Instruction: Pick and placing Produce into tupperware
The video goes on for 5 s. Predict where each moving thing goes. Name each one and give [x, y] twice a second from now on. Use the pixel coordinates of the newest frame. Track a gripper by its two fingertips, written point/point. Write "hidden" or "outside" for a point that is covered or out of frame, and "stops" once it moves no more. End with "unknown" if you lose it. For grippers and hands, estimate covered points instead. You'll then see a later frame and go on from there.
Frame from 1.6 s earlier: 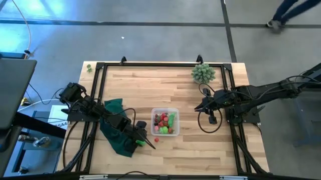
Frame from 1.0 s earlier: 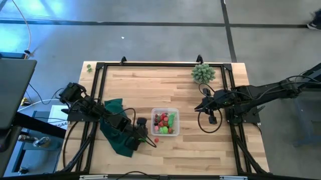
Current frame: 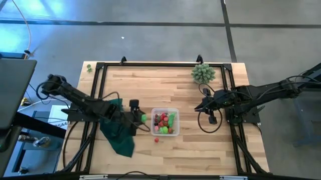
green toy vegetable: [143, 118] hidden hidden [166, 119] [166, 119] [166, 118] stops
robot's left gripper: [146, 114]/[145, 122] [162, 109]/[160, 117] [169, 119]/[165, 126] [170, 116]/[166, 123] [170, 115]/[166, 124] [168, 113]/[164, 121] [150, 116]/[147, 124] [146, 132]/[145, 140] [149, 137]/[147, 146] [153, 140]/[152, 148] [159, 139]/[157, 147]

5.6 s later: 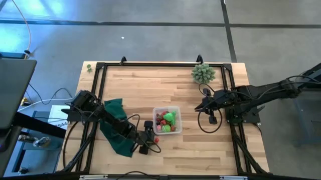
small red berry: [156, 140] [156, 140] [156, 140] [156, 140] [156, 140] [156, 140] [156, 142] [157, 141] [159, 141] [162, 127] hidden
robot's left gripper: [158, 136]/[157, 143] [159, 136]/[157, 143] [160, 137]/[158, 145] [159, 139]/[158, 144] [159, 138]/[158, 144] [159, 138]/[158, 144] [159, 139]/[158, 143] [160, 140]/[159, 143] [161, 139]/[160, 143] [164, 120]/[163, 124] [165, 123]/[164, 127]

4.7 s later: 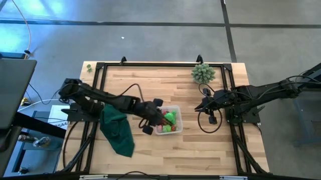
robot's left gripper: [165, 119]/[163, 123] [166, 124]/[165, 127] [167, 125]/[165, 128] [167, 124]/[164, 129] [167, 120]/[164, 126] [156, 113]/[155, 116] [153, 99]/[153, 100] [119, 80]/[119, 80] [94, 83]/[94, 83] [94, 84]/[94, 84] [115, 93]/[115, 93]

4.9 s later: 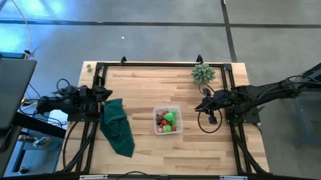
robot's left gripper: [113, 91]/[113, 91] [120, 95]/[120, 95] [124, 97]/[124, 97] [125, 98]/[125, 98] stops
robot's right gripper: [195, 111]/[195, 110] [195, 111]/[195, 110] [195, 111]/[195, 110] [188, 95]/[188, 94] [231, 77]/[230, 76] [242, 78]/[241, 78] [221, 90]/[221, 90] [206, 101]/[206, 101] [200, 106]/[200, 106] stops

